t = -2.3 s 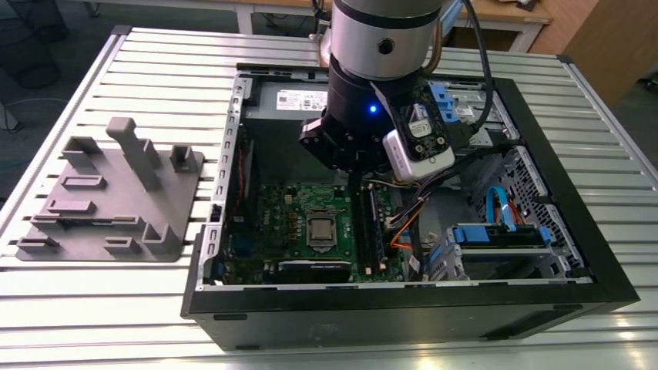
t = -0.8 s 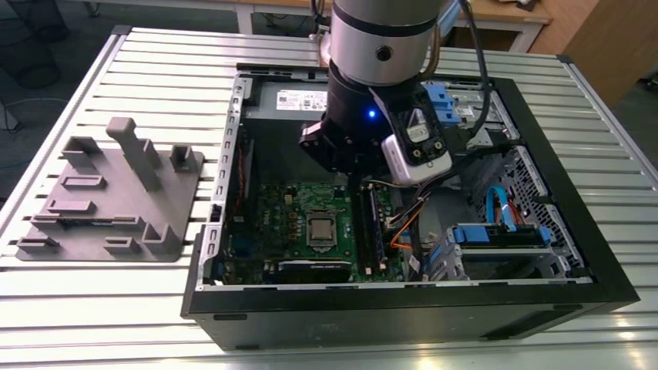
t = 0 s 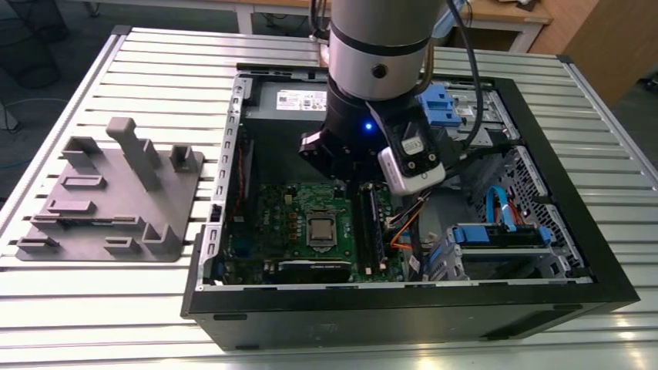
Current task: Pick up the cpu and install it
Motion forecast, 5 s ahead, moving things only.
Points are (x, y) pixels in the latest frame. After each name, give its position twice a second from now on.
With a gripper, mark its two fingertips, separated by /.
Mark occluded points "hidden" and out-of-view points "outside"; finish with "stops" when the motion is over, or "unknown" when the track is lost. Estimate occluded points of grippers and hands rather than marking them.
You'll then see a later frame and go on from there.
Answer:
gripper: (356, 201)/(356, 201) (356, 202)/(355, 202) (356, 202)/(355, 202) (356, 203)/(355, 203) (355, 205)/(355, 205) (355, 208)/(354, 208) (354, 211)/(353, 211) (352, 209)/(352, 209) (351, 211)/(351, 211) stops

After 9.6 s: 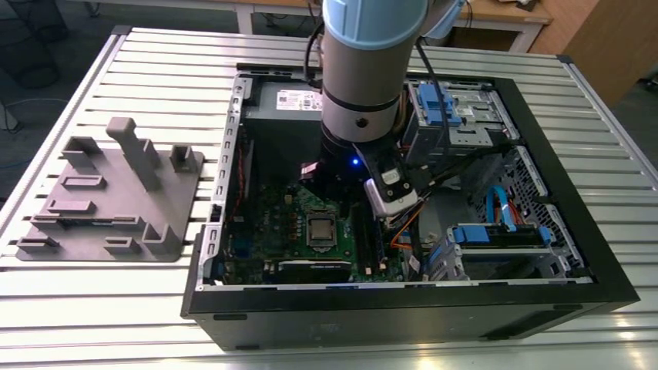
gripper: (349, 220)/(348, 220) (349, 221)/(348, 221) (348, 222)/(347, 222) (347, 224)/(347, 224) (347, 225)/(347, 225) (347, 226)/(346, 226) (347, 228)/(347, 228) (347, 232)/(347, 232) stops

